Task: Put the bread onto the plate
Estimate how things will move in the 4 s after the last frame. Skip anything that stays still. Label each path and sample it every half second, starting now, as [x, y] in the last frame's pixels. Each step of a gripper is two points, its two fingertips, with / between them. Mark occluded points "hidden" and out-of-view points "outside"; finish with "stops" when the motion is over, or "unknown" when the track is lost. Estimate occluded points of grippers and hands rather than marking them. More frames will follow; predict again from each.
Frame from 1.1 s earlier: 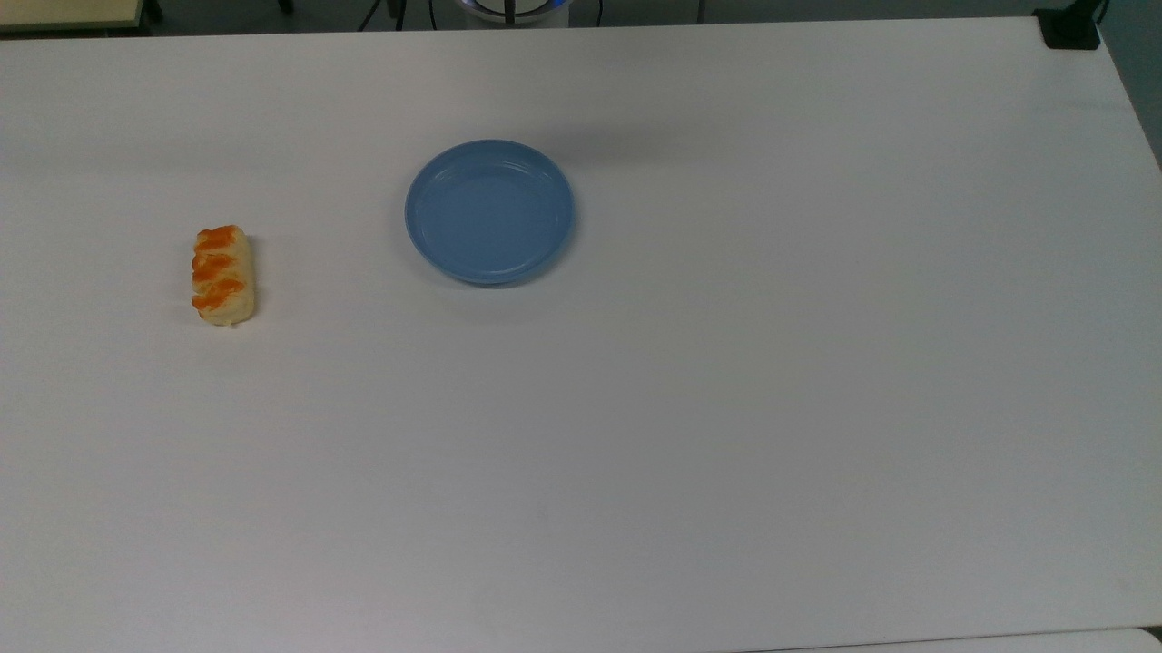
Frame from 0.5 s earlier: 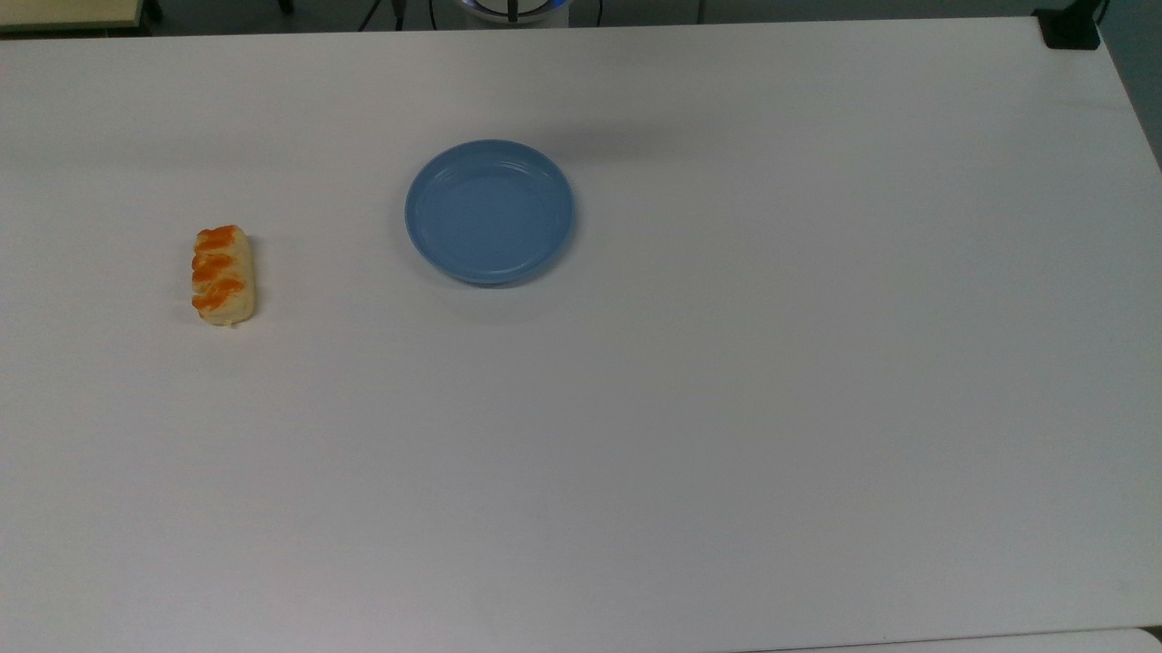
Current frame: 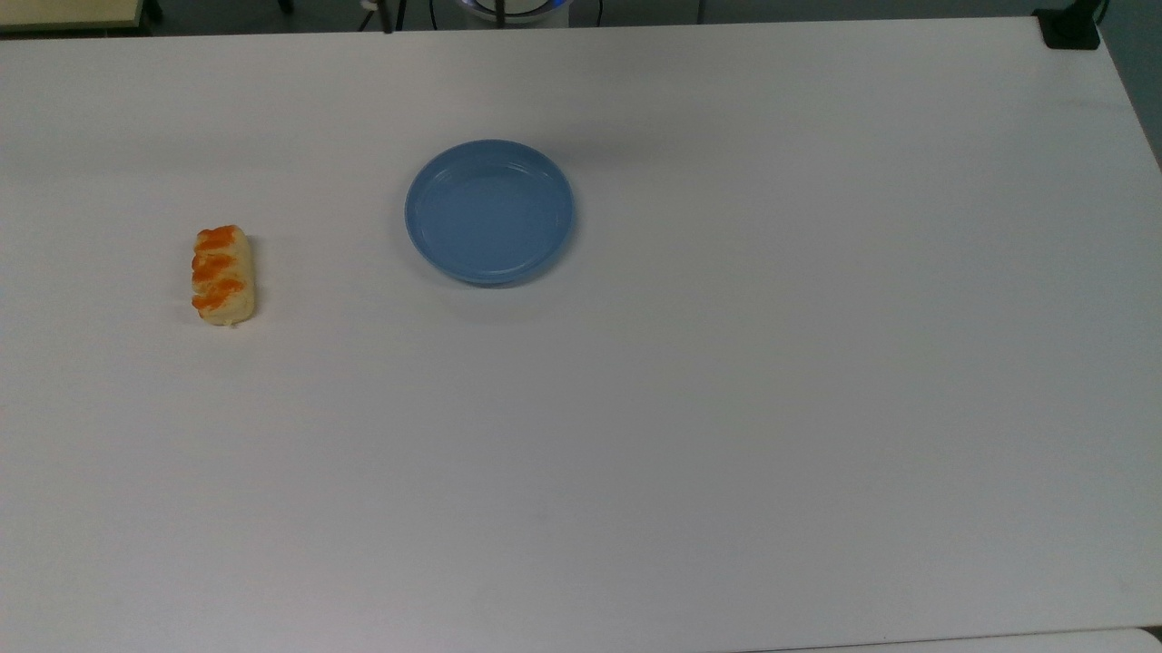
toasted bread roll: [223, 276] [223, 276] [223, 276] [223, 276] [229, 277] [382, 241] [511, 190] [501, 216] [492, 223]
gripper: [388, 32]/[490, 27] [234, 117]/[330, 116] [180, 219]/[264, 217] [197, 274]/[268, 271] [223, 278]/[248, 277] [367, 244]/[393, 241] [497, 191]/[521, 186] [484, 217]/[511, 214] [450, 222]/[519, 218]

